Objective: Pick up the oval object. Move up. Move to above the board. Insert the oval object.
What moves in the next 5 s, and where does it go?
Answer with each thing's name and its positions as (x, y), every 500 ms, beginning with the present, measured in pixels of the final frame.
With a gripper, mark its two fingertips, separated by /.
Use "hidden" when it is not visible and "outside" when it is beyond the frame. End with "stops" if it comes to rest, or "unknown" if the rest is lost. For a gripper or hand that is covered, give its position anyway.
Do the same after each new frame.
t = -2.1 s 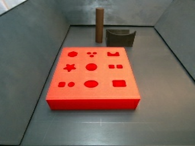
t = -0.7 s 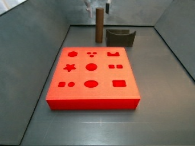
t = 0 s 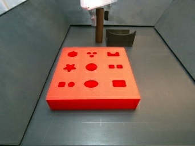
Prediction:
brown oval peg: (99, 25) (99, 25) (99, 25) (99, 25) (99, 26) (98, 25) (99, 15) (95, 2) (94, 0) (93, 0) (92, 0)
gripper: (106, 21)/(96, 26) (106, 21)/(95, 26) (104, 21)/(95, 26) (101, 22)/(97, 25) (102, 23)/(97, 25) (101, 22)/(96, 25) (102, 11)/(97, 13) outside outside outside outside

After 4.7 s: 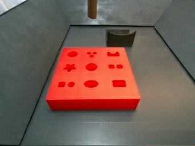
brown oval peg: (92, 0) (91, 0) (90, 0) (89, 0) (87, 0) (86, 1) (85, 10) (86, 27) (89, 40) (91, 50) (90, 55)
gripper: outside outside outside outside outside outside (89, 7)/(87, 2) (85, 34)/(88, 26) (89, 51)/(95, 43) (89, 57)/(95, 48) (89, 59)/(95, 51)

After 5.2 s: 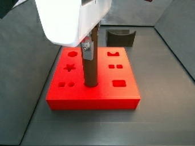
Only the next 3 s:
brown oval peg: (90, 55) (90, 55) (89, 58) (88, 59) (88, 62) (87, 66) (87, 68)
gripper: (89, 59)/(94, 51) (90, 59)/(94, 51) (89, 62)/(93, 53) (88, 63)/(92, 54) (87, 64)/(91, 55) (86, 70)/(90, 61) (85, 72)/(90, 63)

